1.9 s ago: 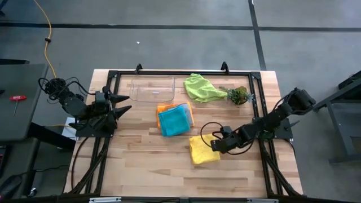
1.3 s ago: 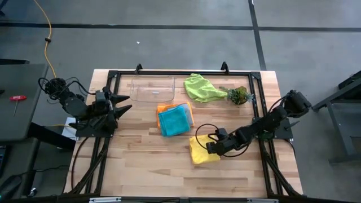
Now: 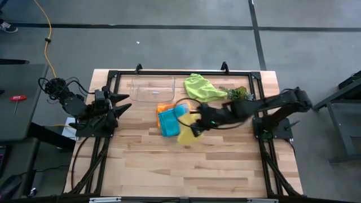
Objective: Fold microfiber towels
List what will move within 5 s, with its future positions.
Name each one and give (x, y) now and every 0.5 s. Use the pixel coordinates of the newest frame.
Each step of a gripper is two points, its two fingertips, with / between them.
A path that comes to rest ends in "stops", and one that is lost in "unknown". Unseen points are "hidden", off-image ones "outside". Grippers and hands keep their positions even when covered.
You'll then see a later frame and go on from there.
yellow microfiber towel: (190, 129) (164, 123) (174, 122) stops
green microfiber towel: (202, 89) (202, 89) (202, 89) (202, 89) (203, 90) (203, 91) (205, 97) (214, 125) (209, 147) (196, 155) (199, 154)
robot's right gripper: (192, 127)/(192, 127) (168, 121)/(168, 121) (183, 119)/(183, 119) (186, 116)/(191, 114) (203, 100)/(210, 98) (202, 85)/(209, 84) (207, 99)/(207, 99) (220, 125)/(220, 125) (215, 160)/(215, 160) (198, 155)/(198, 155) (225, 162)/(232, 159)

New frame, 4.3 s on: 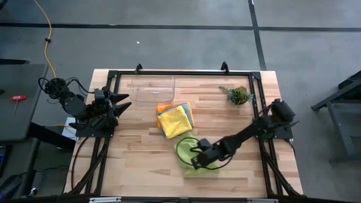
green microfiber towel: (195, 155) (197, 155) (200, 154) (202, 154) (202, 154) (195, 151) (197, 145) (199, 143) (201, 142) (201, 141) (196, 139)
robot's left gripper: (130, 96)/(132, 103) (130, 96)/(132, 103) (130, 96)/(132, 103) (132, 102)/(132, 108) (155, 131)/(155, 140) (168, 134)/(168, 143) (181, 133)/(182, 142) (192, 133)/(195, 142) (195, 141)/(198, 147) (196, 145)/(197, 148) (189, 141)/(189, 141)
robot's right gripper: (198, 160)/(198, 160) (213, 158)/(217, 155) (235, 169)/(242, 166) (227, 165)/(233, 163) (222, 168)/(223, 168) (205, 141)/(205, 141) (197, 127)/(197, 127) (198, 124)/(198, 124) stops

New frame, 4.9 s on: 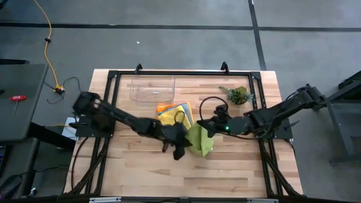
green microfiber towel: (199, 139) (185, 140) (171, 141) (159, 145) (147, 151) stops
robot's left gripper: (192, 145)/(192, 145) (168, 132)/(168, 132) (147, 131)/(147, 131) (141, 135)/(141, 135) (140, 148)/(140, 148) (134, 151)/(134, 151) (138, 147)/(138, 147) (140, 145)/(140, 145) stops
robot's right gripper: (197, 122)/(197, 122) (200, 127)/(200, 127) (198, 130)/(198, 130) (198, 129)/(198, 129) (189, 133)/(190, 132) (172, 149)/(174, 142) (160, 148)/(162, 142) (152, 142)/(155, 135) (159, 133)/(162, 127) (154, 136)/(158, 130) (156, 132)/(158, 128)

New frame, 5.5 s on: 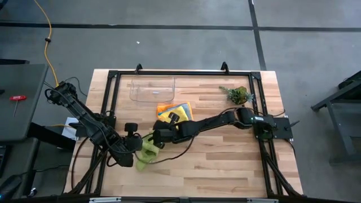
green microfiber towel: (148, 150) (157, 142) (168, 144) (171, 142) (178, 145) (178, 145) (178, 144) (178, 144) (178, 144) (179, 143) (171, 141)
robot's left gripper: (141, 145)/(141, 145) (150, 142)/(150, 142) (151, 138)/(151, 138) (152, 136)/(152, 137) (158, 143)/(158, 151) (177, 154)/(177, 162) (179, 148)/(177, 155) (178, 150)/(177, 154) (178, 151)/(178, 152) (175, 152)/(175, 152) (149, 145)/(149, 145)
robot's right gripper: (159, 127)/(159, 127) (171, 127)/(171, 127) (192, 132)/(192, 132) (197, 129)/(197, 129) (199, 131)/(199, 131) (198, 129)/(198, 129) (196, 130)/(196, 130) (196, 129)/(196, 129) (194, 130)/(194, 130) (196, 129)/(196, 129) (204, 123)/(204, 123)

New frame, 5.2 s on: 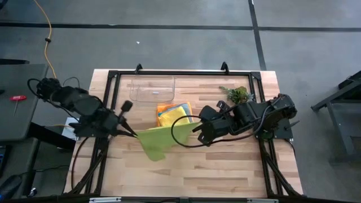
green microfiber towel: (165, 139) (165, 139) (167, 138) (170, 135) (172, 142) (173, 158) (173, 168) stops
robot's left gripper: (138, 137)/(138, 137) (137, 136)/(137, 136) (142, 137)/(142, 137) (145, 126)/(145, 126) (143, 151)/(143, 151) (141, 184)/(141, 184) (138, 196)/(138, 196) (140, 196)/(140, 196) (157, 190)/(157, 190) (144, 195)/(144, 195) (147, 179)/(147, 179)
robot's right gripper: (203, 122)/(203, 122) (202, 123)/(202, 123) (200, 126)/(200, 126) (201, 120)/(201, 120) (205, 142)/(205, 142) (202, 172)/(202, 172) (204, 187)/(204, 187) (209, 191)/(209, 191) (214, 190)/(214, 190) (209, 182)/(209, 182) (204, 169)/(204, 169)

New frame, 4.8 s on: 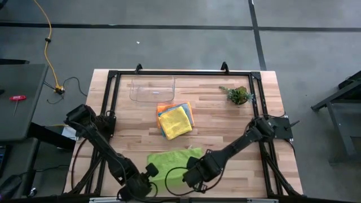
robot's left gripper: (147, 187)/(147, 187) (148, 175)/(148, 175) (150, 169)/(150, 169) (151, 163)/(151, 163) (151, 158)/(151, 158) (152, 155)/(151, 157) (151, 148)/(147, 153) (144, 146)/(142, 153) (139, 151)/(137, 158) (136, 154)/(134, 161) (141, 168)/(140, 169)
robot's right gripper: (205, 173)/(205, 173) (203, 165)/(203, 165) (205, 163)/(205, 163) (203, 158)/(203, 158) (202, 157)/(202, 157) (202, 157)/(202, 157) (202, 158)/(202, 158) (203, 154)/(203, 154) (203, 153)/(203, 153) (207, 147)/(212, 143) (213, 152)/(215, 150)

